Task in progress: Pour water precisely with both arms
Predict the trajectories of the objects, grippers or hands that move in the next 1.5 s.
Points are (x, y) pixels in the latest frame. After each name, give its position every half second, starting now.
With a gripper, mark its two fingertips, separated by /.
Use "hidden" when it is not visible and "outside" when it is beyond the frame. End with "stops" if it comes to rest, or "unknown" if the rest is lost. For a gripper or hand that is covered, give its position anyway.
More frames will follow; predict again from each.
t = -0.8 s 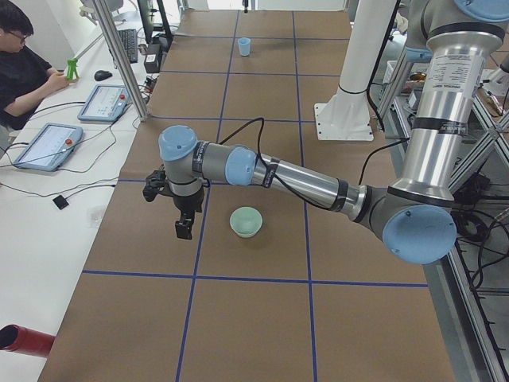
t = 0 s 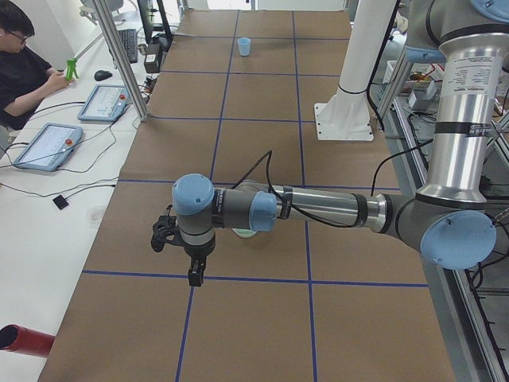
robot's left gripper: (199, 281)/(206, 252) (203, 293)/(210, 263) stops

